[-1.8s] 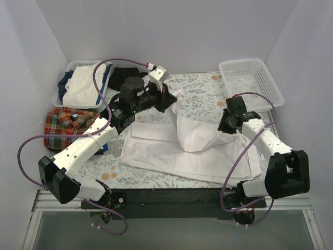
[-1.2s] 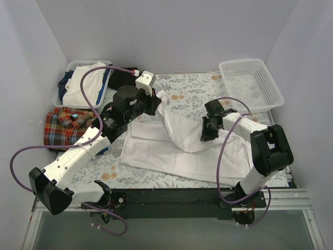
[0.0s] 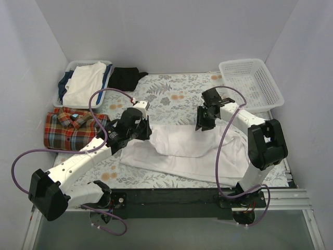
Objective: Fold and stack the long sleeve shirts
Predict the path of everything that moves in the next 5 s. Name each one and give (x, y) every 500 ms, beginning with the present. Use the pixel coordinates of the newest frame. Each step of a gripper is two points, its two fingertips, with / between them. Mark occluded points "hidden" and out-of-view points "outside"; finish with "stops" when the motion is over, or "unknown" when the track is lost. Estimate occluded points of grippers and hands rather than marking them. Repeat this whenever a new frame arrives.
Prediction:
robot's left gripper: (151, 131)/(152, 132) (151, 130)/(152, 130) (150, 129)/(151, 129) (148, 119)/(149, 119) (151, 112)/(152, 112) (162, 120)/(163, 120) (164, 125)/(165, 125) (167, 123)/(168, 123) (172, 110)/(172, 111) (165, 127)/(165, 127) (153, 124)/(154, 125)
robot's right gripper: (196, 129)/(202, 130) (191, 127)/(198, 128) (198, 130)/(198, 130) (201, 123)/(201, 123) (216, 127)/(216, 127) (225, 151)/(225, 151) (226, 167)/(226, 167) (223, 170)/(223, 170) (222, 172)/(222, 172) (218, 159)/(224, 161) (215, 153)/(221, 153)

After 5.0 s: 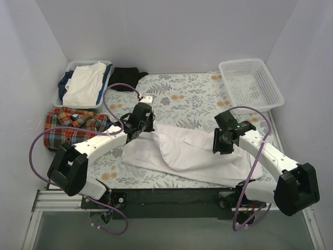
white long sleeve shirt: (191, 154) (191, 153) (190, 153) (190, 153) (190, 153) (190, 153) (190, 153) (189, 154) (189, 154) (189, 154) (182, 152)
robot's left gripper: (151, 124)/(152, 124) (147, 126)/(148, 126) (149, 115)/(150, 115) (125, 127)/(134, 124) (157, 129)/(165, 129) (175, 137)/(181, 138) (165, 142)/(169, 142) (139, 137)/(146, 137) (128, 121)/(135, 119) (154, 136)/(160, 136) (139, 135)/(144, 134)
robot's right gripper: (214, 152)/(220, 153) (215, 156)/(220, 157) (214, 160)/(219, 160) (214, 160)/(218, 160) (210, 147)/(219, 149) (203, 152)/(208, 152) (203, 157)/(203, 157) (202, 157)/(203, 157) (204, 153)/(207, 153) (214, 142)/(218, 143) (227, 140)/(231, 141)

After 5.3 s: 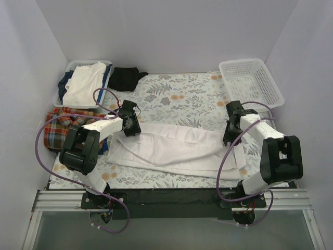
white long sleeve shirt: (177, 151) (177, 151) (177, 151) (177, 151) (176, 151) (176, 150) (177, 150) (178, 150) (178, 150) (175, 145) (167, 131)
robot's left gripper: (134, 135)/(138, 133) (133, 135)/(138, 133) (131, 135)/(136, 133) (132, 128)/(142, 125) (137, 125)/(144, 123) (135, 126)/(142, 124) (133, 126)/(143, 123) (178, 119)/(190, 123) (200, 141)/(210, 148) (199, 133)/(211, 139) (178, 106)/(191, 107)
robot's right gripper: (226, 145)/(230, 146) (227, 148)/(227, 148) (231, 149)/(231, 149) (237, 134)/(239, 135) (220, 136)/(222, 136) (223, 137)/(225, 138) (228, 135)/(230, 136) (233, 120)/(238, 122) (258, 119)/(263, 122) (256, 119)/(261, 122) (251, 120)/(255, 123)

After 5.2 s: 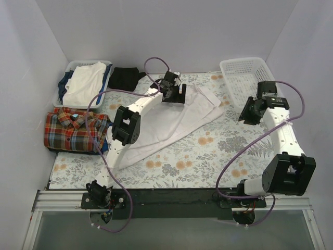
white long sleeve shirt: (163, 124) (163, 124) (163, 124) (167, 131) (179, 140) (178, 137) (173, 129) (168, 122) (166, 119) stops
robot's left gripper: (172, 102)/(185, 102) (149, 82)/(165, 79) (124, 93)/(139, 87) (125, 92)/(141, 85) (152, 96)/(166, 93) (193, 119)/(204, 120) (191, 124)/(203, 124) (171, 107)/(183, 103) (165, 103)/(178, 99) (135, 120)/(150, 115) (134, 150)/(148, 144)
robot's right gripper: (239, 120)/(243, 122) (184, 120)/(188, 120) (148, 134)/(151, 133) (164, 145)/(166, 144) (194, 157)/(197, 156) (224, 137)/(228, 138) (225, 138)/(228, 139) (223, 139)/(227, 140) (207, 140)/(214, 141) (188, 145)/(200, 147) (180, 151)/(190, 153)

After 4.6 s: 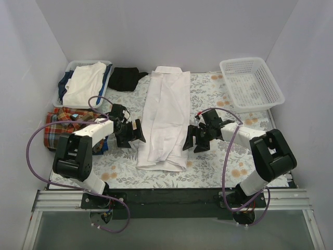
white long sleeve shirt: (166, 119) (166, 119) (166, 120) (166, 119) (167, 118) (168, 113) (170, 100) (171, 99) stops
robot's left gripper: (131, 146)/(146, 141) (139, 157)/(150, 151) (142, 158)/(148, 154) (146, 158)/(147, 157) (149, 160)/(149, 159) (149, 133)/(150, 133) (155, 109)/(156, 109) (149, 109)/(158, 102) (158, 122)/(163, 119) (160, 126)/(164, 125) (164, 107)/(169, 106)
robot's right gripper: (183, 149)/(194, 151) (179, 153)/(188, 155) (177, 155)/(182, 157) (182, 157)/(182, 157) (187, 161)/(187, 161) (187, 135)/(187, 135) (188, 111)/(188, 111) (189, 105)/(195, 107) (183, 127)/(186, 127) (183, 120)/(186, 120) (185, 99)/(187, 99)

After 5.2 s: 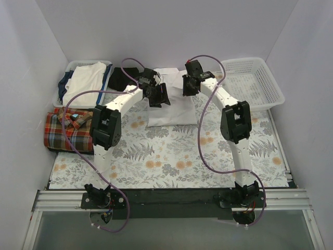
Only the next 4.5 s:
white long sleeve shirt: (171, 98) (171, 98) (170, 99) (166, 116) (166, 121) (166, 120) (176, 128) (179, 130) stops
robot's left gripper: (162, 107)/(170, 104) (152, 114)/(164, 111) (146, 122)/(159, 117) (130, 128)/(143, 120) (129, 142)/(141, 133) (132, 144)/(144, 135) (132, 143)/(144, 133) (139, 131)/(147, 127) (144, 132)/(145, 131) (143, 127)/(143, 126)
robot's right gripper: (184, 95)/(187, 95) (193, 93)/(195, 94) (187, 117)/(189, 117) (164, 144)/(165, 143) (179, 111)/(181, 111) (194, 110)/(195, 109) (207, 138)/(210, 138) (200, 120)/(206, 121) (188, 119)/(193, 118) (179, 129)/(180, 128)

